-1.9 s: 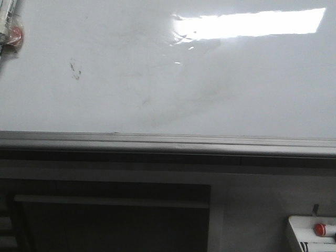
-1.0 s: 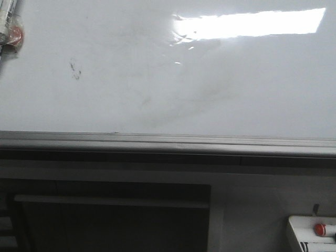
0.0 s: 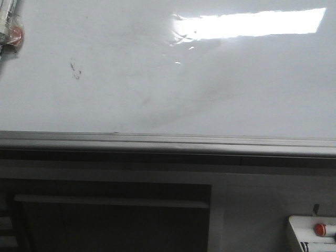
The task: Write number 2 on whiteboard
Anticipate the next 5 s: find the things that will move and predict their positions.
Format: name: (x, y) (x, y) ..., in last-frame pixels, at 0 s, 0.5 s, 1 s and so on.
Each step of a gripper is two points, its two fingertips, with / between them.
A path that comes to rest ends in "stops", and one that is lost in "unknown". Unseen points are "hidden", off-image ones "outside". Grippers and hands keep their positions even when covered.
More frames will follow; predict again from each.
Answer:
black marker with taped red magnet: (7, 24) (7, 24) (7, 24) (7, 24) (6, 25) (3, 25) (52, 21) (88, 19) (99, 14) (105, 10) (108, 8)
left gripper: outside outside outside (18, 62)/(4, 17) outside outside (51, 61)/(45, 21) (67, 65)/(60, 22) (80, 60)/(71, 16) (88, 53)/(78, 10) (91, 51)/(81, 7)

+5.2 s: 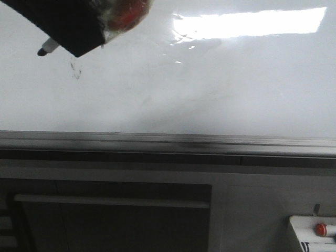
black marker with taped red magnet: (108, 7) (124, 17) (152, 14) (180, 11) (196, 13) (191, 26) (185, 50) (196, 33) (146, 12) (141, 11) (117, 7)
left gripper: (91, 50)/(82, 7) (96, 42)/(87, 5) outside outside outside outside outside outside outside (130, 54)/(120, 14) (113, 39)/(103, 8)
right gripper: outside outside outside outside outside (202, 11)/(216, 16) (192, 36)/(208, 41) (217, 25)/(234, 29) outside outside outside

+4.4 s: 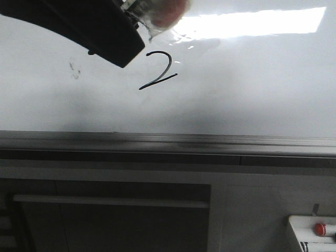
black marker with taped red magnet: (146, 12) (122, 8) (98, 5) (31, 8) (4, 28) (7, 33) stops
left gripper: (134, 57)/(123, 15) (117, 42)/(106, 9) (100, 27)/(89, 3) (58, 7)/(48, 0) outside (14, 77)/(0, 31) outside outside outside outside outside

